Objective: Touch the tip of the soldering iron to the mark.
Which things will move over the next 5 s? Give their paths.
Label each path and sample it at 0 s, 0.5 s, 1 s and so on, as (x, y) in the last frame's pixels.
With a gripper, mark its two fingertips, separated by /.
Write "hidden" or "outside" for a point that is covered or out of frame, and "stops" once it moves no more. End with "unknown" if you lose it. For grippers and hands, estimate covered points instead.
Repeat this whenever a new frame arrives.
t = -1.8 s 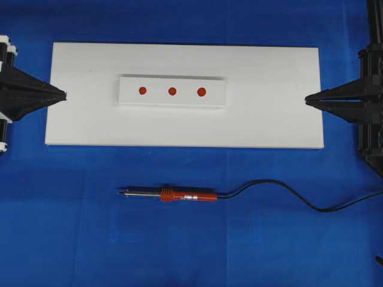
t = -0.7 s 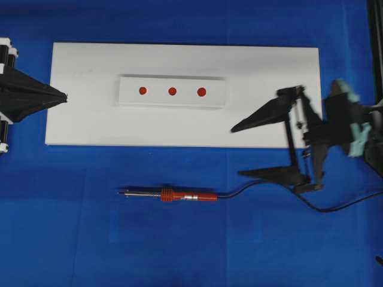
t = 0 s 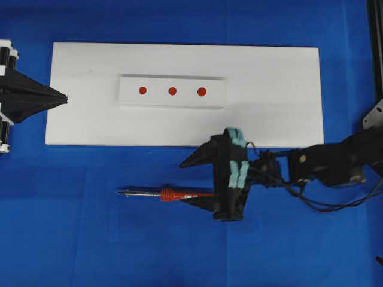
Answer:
red-handled soldering iron: (170, 195) (171, 194) (171, 193) (172, 191) (182, 184) (187, 179) (186, 161) (191, 83) (189, 68) (206, 69) (205, 69)
robot's right gripper: (184, 203)/(186, 168) (179, 211)/(183, 179) (181, 197)/(181, 192) (182, 197)/(182, 192) (195, 188)/(194, 182) (199, 185)/(199, 179) (197, 168)/(197, 162) (202, 89)/(202, 83) (199, 72)/(200, 67) (216, 74)/(216, 69) (215, 73)/(215, 68)

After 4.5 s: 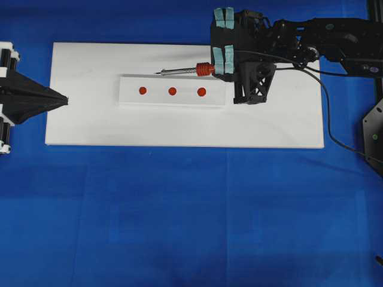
red-handled soldering iron: (206, 69) (205, 69) (205, 69) (205, 68) (198, 74) (192, 80) (189, 83) (190, 84) (190, 84) (190, 79) (191, 68)
robot's right gripper: (216, 74)/(216, 69) (215, 73)/(215, 68) (215, 73)/(215, 68) (215, 73)/(215, 68) (209, 80)/(210, 75) (200, 88)/(200, 83) (200, 88)/(200, 83) (200, 88)/(201, 83) (201, 89)/(201, 84) (200, 84)/(200, 79) (202, 72)/(203, 67)

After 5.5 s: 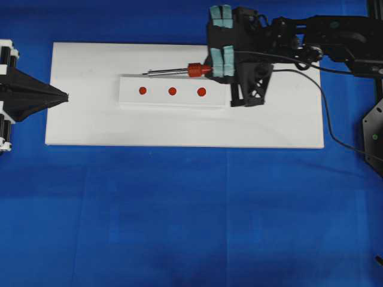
red-handled soldering iron: (197, 70) (217, 73) (229, 75) (229, 76) (228, 79) (222, 88) (221, 88) (221, 88) (221, 87) (223, 75) (225, 67)
robot's right gripper: (209, 75)/(209, 69) (240, 81)/(240, 75) (240, 81)/(240, 75) (240, 81)/(241, 75) (238, 85)/(239, 80) (232, 93)/(232, 88) (231, 93)/(231, 89) (231, 93)/(232, 88) (231, 93)/(232, 88) (232, 87)/(232, 82) (236, 71)/(236, 65)

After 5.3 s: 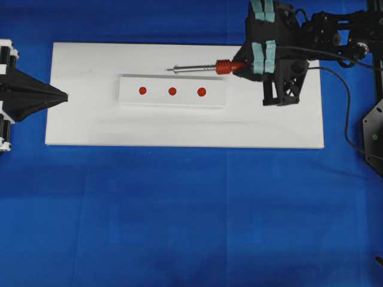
red-handled soldering iron: (227, 67) (254, 74) (259, 75) (258, 79) (254, 87) (253, 88) (252, 89) (252, 89) (252, 89) (254, 83) (259, 70)
robot's right gripper: (238, 73)/(238, 67) (266, 81)/(266, 75) (271, 81)/(271, 75) (271, 85)/(271, 80) (264, 93)/(264, 88) (262, 97)/(262, 92) (262, 95)/(263, 90) (262, 95)/(263, 90) (262, 95)/(263, 90) (262, 90)/(262, 85) (272, 70)/(272, 65)

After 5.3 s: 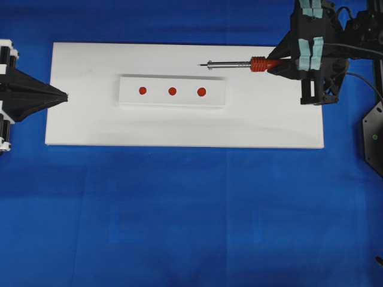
red-handled soldering iron: (262, 64) (258, 106) (254, 148) (236, 175) (196, 179) (169, 180) (169, 182) (170, 188) (171, 191) stops
robot's right gripper: (272, 70)/(272, 65) (271, 75)/(272, 70) (266, 149)/(266, 144) (257, 177)/(256, 171) (197, 185)/(196, 180) (179, 184)/(178, 179) (178, 191)/(178, 186) (179, 195)/(179, 190) (179, 208)/(179, 177) (184, 212)/(184, 174) (190, 203)/(189, 163)

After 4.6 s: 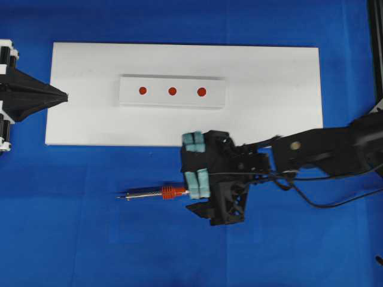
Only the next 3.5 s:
robot's right gripper: (187, 211)/(187, 173) (188, 190)/(187, 150) (186, 103)/(194, 67) (235, 96)/(243, 58) (295, 101)/(301, 62) (313, 113)/(318, 76) stops

